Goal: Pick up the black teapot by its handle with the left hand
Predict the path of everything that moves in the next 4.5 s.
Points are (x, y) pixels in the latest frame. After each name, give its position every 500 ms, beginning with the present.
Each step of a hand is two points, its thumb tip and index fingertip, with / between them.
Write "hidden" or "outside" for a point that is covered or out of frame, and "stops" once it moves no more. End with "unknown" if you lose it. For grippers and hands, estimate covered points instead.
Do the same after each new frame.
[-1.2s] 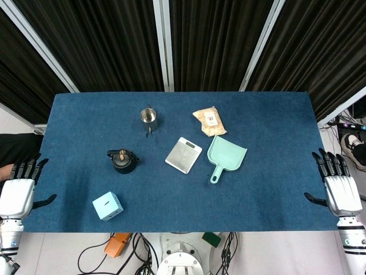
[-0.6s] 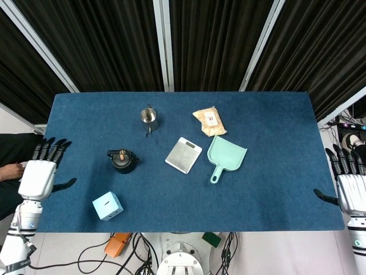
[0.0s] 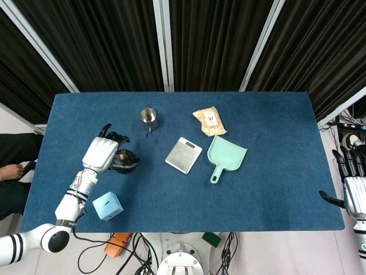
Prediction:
black teapot: (123, 161) (123, 161) (123, 161) (123, 161) (123, 161) (125, 161) (115, 155) (106, 151) (102, 153) (101, 155)
left robot hand: (137, 164)/(129, 141) (141, 162)/(129, 147) (141, 161)/(127, 150) (143, 163)/(127, 152) (144, 163)/(128, 154) (143, 160)/(126, 154) (133, 150)/(114, 145) (120, 144)/(106, 141) (114, 143)/(104, 143) (113, 144)/(104, 145)
right robot hand: (319, 191)/(333, 150) (317, 192)/(331, 151) (317, 192)/(329, 151) (317, 192)/(329, 152) (316, 192)/(329, 152) (316, 192)/(329, 151) (309, 194)/(318, 154) (303, 197)/(309, 157) (302, 199)/(307, 159) (301, 200)/(307, 160)

